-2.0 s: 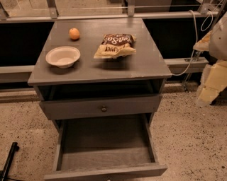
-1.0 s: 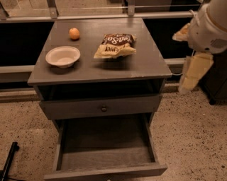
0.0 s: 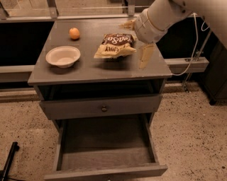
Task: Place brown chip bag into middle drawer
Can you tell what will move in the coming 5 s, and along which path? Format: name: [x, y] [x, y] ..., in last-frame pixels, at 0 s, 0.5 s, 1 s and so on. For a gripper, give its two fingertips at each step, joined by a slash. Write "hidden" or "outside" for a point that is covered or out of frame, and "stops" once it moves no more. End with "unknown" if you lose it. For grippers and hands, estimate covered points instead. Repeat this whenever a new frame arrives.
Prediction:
brown chip bag: [116, 46] [116, 46] [116, 46] [117, 44] [123, 43] [132, 44] [147, 50] [162, 60] [162, 63] [153, 68] [138, 88]
robot gripper: [120, 26]/[141, 68] [110, 30]/[127, 69] [107, 30]/[118, 65] [112, 39]/[117, 54] [119, 38]/[122, 46] [131, 36]/[133, 41] [152, 34]/[155, 38] [177, 37]/[180, 43] [177, 38]/[180, 44] [168, 45]/[170, 52] [151, 70]/[153, 76]

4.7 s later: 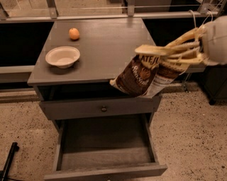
brown chip bag: [148, 72] [133, 96] [125, 110] [119, 118] [115, 127] [113, 129] [115, 129] [118, 127] [118, 127] [117, 129] [119, 133]
robot gripper: [162, 52]/[165, 58] [145, 80]/[147, 85] [135, 96]/[136, 101] [128, 108]/[129, 112] [122, 120]/[124, 124] [120, 123]/[121, 126] [121, 123]/[122, 127] [123, 123]/[124, 127] [123, 123]/[124, 127] [122, 122]/[123, 129] [121, 118]/[124, 133]

